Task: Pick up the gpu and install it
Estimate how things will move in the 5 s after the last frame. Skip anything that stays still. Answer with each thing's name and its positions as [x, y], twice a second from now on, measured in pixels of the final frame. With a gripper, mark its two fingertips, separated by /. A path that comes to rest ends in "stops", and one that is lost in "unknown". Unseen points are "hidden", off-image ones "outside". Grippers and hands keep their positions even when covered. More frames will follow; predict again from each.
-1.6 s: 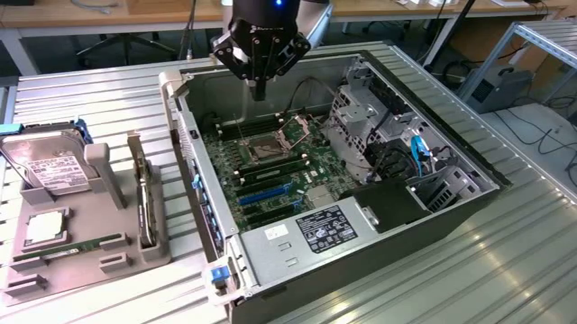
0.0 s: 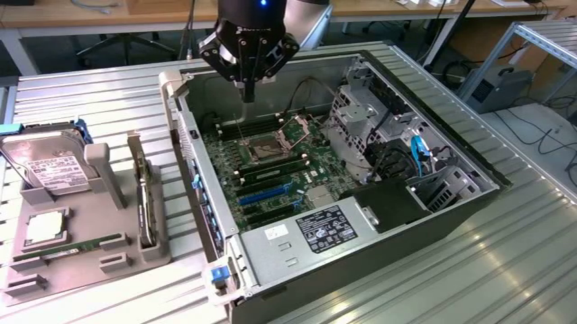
gripper: [247, 98]/[247, 98] [246, 98]/[245, 98] [244, 99]/[244, 99] [242, 99]/[241, 99] [239, 99]/[238, 100] [236, 100]/[236, 100] [233, 100]/[233, 100] [231, 101]/[231, 101] stops

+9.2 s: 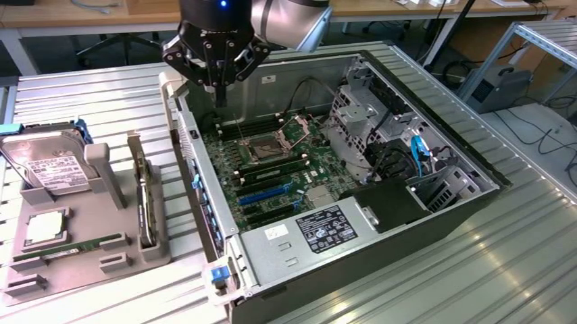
gripper: [220, 103]/[220, 103] [219, 103]/[219, 103] [218, 103]/[217, 103] [216, 103]/[216, 103] [215, 104]/[214, 104] [213, 104]/[213, 104] [212, 104]/[211, 104] [210, 104]/[210, 104] stops

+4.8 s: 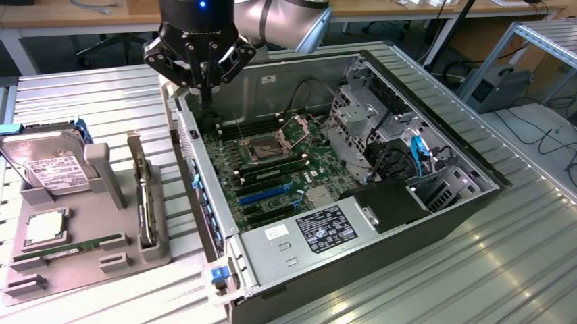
gripper: [206, 105]/[206, 105] [205, 105]/[205, 105] [204, 105]/[203, 105] [201, 106]/[201, 106] [197, 106]/[197, 106] [193, 107]/[193, 107] [190, 108]/[190, 108] [188, 108]/[188, 108] [186, 108]/[186, 108] stops

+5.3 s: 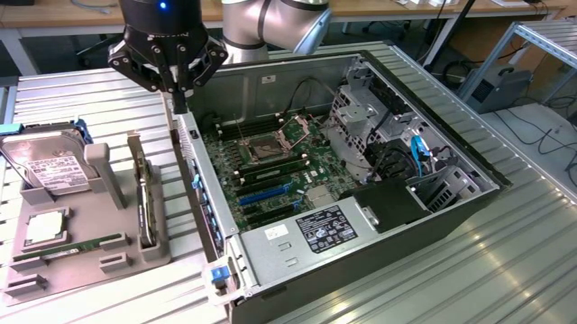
gripper: [181, 109]/[181, 109] [179, 109]/[179, 110] [178, 110]/[177, 110] [176, 110]/[175, 110] [174, 110]/[174, 110] [171, 111]/[170, 111] [167, 111]/[167, 111] [164, 112]/[164, 112] [161, 113]/[160, 113] stops

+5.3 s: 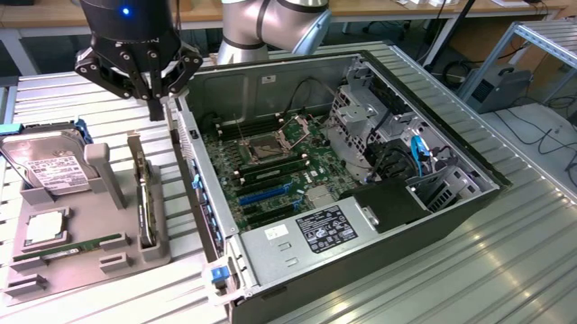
gripper: [158, 116]/[158, 116] [156, 118]/[156, 118] [154, 121]/[153, 121] [150, 123]/[150, 123] [146, 125]/[145, 125] [142, 128]/[141, 128] [138, 131]/[138, 131] [133, 136]/[133, 136] [131, 140]/[130, 140] [131, 146]/[130, 147] [132, 150]/[131, 151]

